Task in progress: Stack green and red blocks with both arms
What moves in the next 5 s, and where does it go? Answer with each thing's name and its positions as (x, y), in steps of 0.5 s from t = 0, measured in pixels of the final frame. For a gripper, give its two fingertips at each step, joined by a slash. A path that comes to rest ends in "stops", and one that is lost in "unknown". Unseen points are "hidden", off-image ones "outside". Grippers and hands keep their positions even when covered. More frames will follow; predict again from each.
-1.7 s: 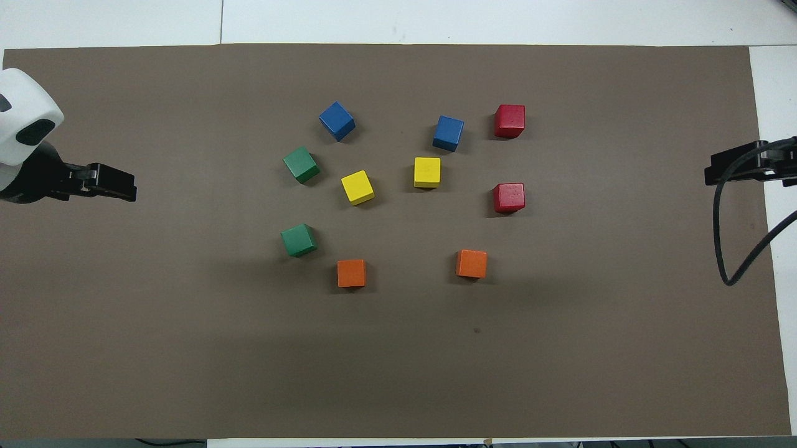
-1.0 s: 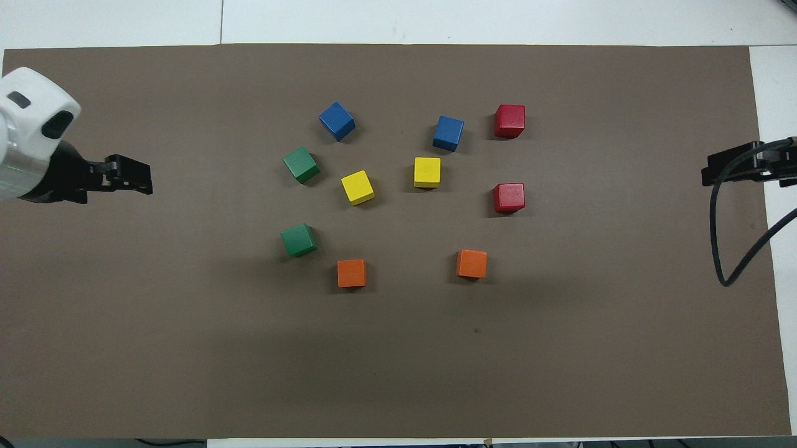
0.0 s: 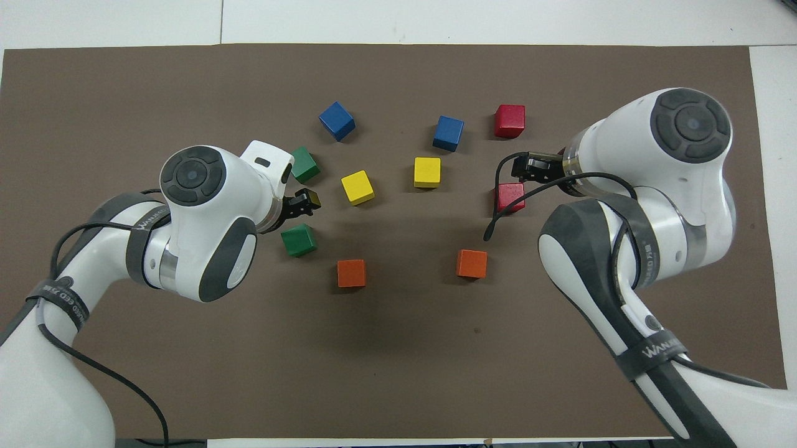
green block: (298, 240) (298, 240) (298, 240) (299, 241) (212, 217) (181, 203) (167, 194) (167, 194) hidden (167, 194) (167, 194)
red block: (508, 198) (508, 198) (508, 198) (508, 198) (508, 198) (510, 197) (513, 196) (527, 190) (583, 169) (615, 168) (618, 171)
robot's left gripper: (309, 209)/(267, 227) (313, 219)/(272, 236) (319, 226)/(278, 242) (312, 231)/(288, 241) (231, 210)/(205, 215) (185, 191)/(159, 191) (182, 191)/(145, 192) (204, 150)/(161, 168) (294, 148)/(256, 172) (310, 135)/(275, 161) (312, 135)/(277, 160)
robot's right gripper: (569, 188)/(520, 177) (560, 195)/(512, 188) (547, 200)/(501, 200) (541, 204)/(497, 206) (537, 204)/(495, 206) (540, 201)/(497, 203) (533, 199)/(499, 200) (530, 198)/(505, 199) (597, 170)/(570, 170) (632, 176)/(606, 176) (628, 176)/(603, 175)

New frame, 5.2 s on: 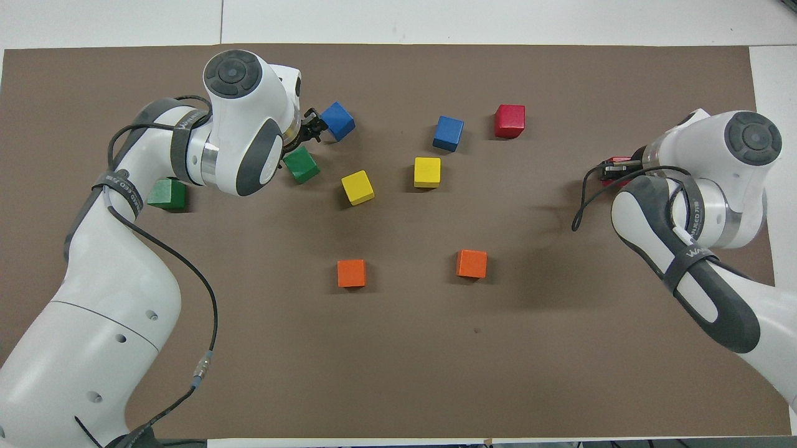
green block: (300, 164) (300, 164) (298, 164) (187, 166) (142, 190) (146, 190) stops
red block: (509, 121) (509, 121) (509, 121) (509, 121) hidden hidden hidden hidden hidden (604, 133) (632, 160)
robot's left gripper: (314, 138)/(279, 163) (316, 144)/(283, 169) (303, 159)/(282, 172) (178, 166)/(150, 171) (160, 191)/(133, 192) (165, 183)/(139, 185) (166, 183)/(140, 185) (165, 184)/(139, 185) (167, 185)/(141, 186) (168, 185)/(140, 186) (167, 188)/(120, 189)
robot's right gripper: (629, 176)/(604, 175) (642, 172)/(598, 171) (608, 147)/(558, 141) (563, 124)/(515, 121) (538, 110)/(493, 108) (535, 108)/(492, 108) (532, 111)/(490, 111) (521, 120)/(495, 121) (534, 125)/(509, 125) (629, 136)/(601, 137) (639, 160)/(612, 161)

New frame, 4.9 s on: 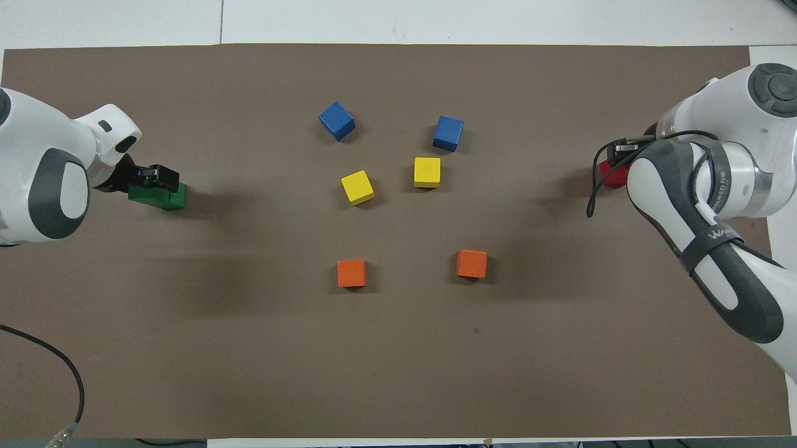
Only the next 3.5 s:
robot's left gripper: (171, 185)/(125, 186) (130, 202)/(76, 204) (119, 227)/(61, 228) (137, 235)/(79, 236) (135, 229)/(77, 231) (140, 226)/(82, 227) (138, 220)/(76, 219) (111, 218)/(43, 218)
robot's right gripper: (639, 161)/(613, 161) (638, 160)/(612, 160) (640, 160)/(611, 160) (652, 159)/(606, 158) (721, 152)/(661, 152) (777, 179)/(705, 180) (778, 200)/(705, 201) (781, 202)/(711, 201)

